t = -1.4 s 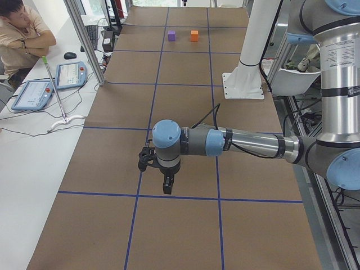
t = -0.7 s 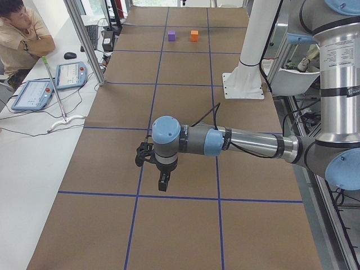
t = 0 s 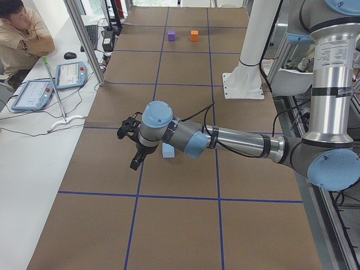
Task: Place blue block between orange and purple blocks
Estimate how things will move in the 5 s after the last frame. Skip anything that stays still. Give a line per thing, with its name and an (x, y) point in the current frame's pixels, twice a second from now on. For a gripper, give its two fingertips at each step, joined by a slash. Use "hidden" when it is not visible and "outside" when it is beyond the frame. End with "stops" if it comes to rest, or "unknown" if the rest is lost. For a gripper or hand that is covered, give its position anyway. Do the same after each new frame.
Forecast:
light blue block: (169, 150) (169, 150) (169, 150) (169, 150) (169, 150) (169, 150) (169, 150) (169, 150) (169, 150) (169, 150) (167, 134)
robot's left gripper: (136, 167)/(147, 151) (147, 155)/(154, 139) (156, 153)/(159, 139) (163, 150)/(164, 137) (166, 153)/(168, 140) (167, 152)/(169, 139) (166, 152)/(169, 139) (165, 154)/(167, 141) (166, 156)/(168, 144) (167, 156)/(170, 145) (168, 149)/(170, 142)

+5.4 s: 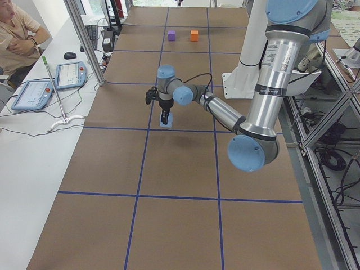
light blue block: (166, 120) (170, 106) (173, 93) (177, 81) (177, 82) (178, 82) hidden hidden hidden (178, 82) (178, 82)
robot's left gripper: (164, 121)/(166, 115) (166, 91)/(168, 86) (174, 85)/(175, 80) (177, 85)/(178, 80) (176, 82)/(178, 74) (161, 76)/(164, 68) (138, 98)/(147, 89) (134, 136)/(142, 124) (145, 179)/(152, 162) (165, 201)/(171, 181) (168, 201)/(174, 182)
robot's right gripper: (179, 7)/(176, 2) (179, 7)/(176, 2) (179, 7)/(176, 2) (179, 7)/(176, 2) (179, 7)/(176, 2) (175, 10)/(173, 6) (170, 29)/(169, 26) (172, 50)/(173, 45) (175, 66)/(176, 59) (177, 77)/(178, 69) (178, 84)/(178, 76)

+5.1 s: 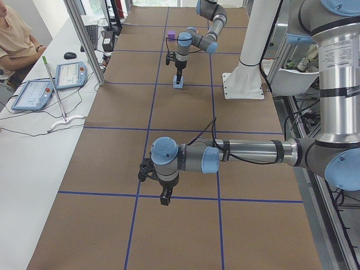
light blue block: (178, 82) (178, 82) (177, 79) (173, 60) (169, 41) (174, 37) (179, 34) (182, 33) (182, 35) stops
robot's right gripper: (178, 85)/(178, 77) (179, 86)/(179, 78) (177, 84)/(177, 79) (170, 69)/(170, 65) (170, 44)/(169, 40) (179, 33)/(178, 29) (182, 34)/(181, 30) (182, 36)/(182, 32) stops

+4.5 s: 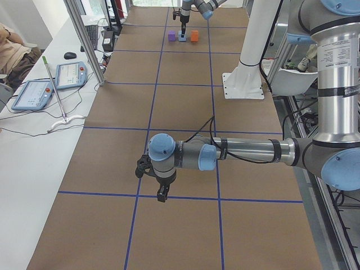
robot's right gripper: (182, 39)/(182, 35) (182, 38)/(181, 33) (178, 28)/(177, 23) (177, 8)/(175, 3) (186, 2)/outside (187, 2)/outside (187, 5)/outside stops

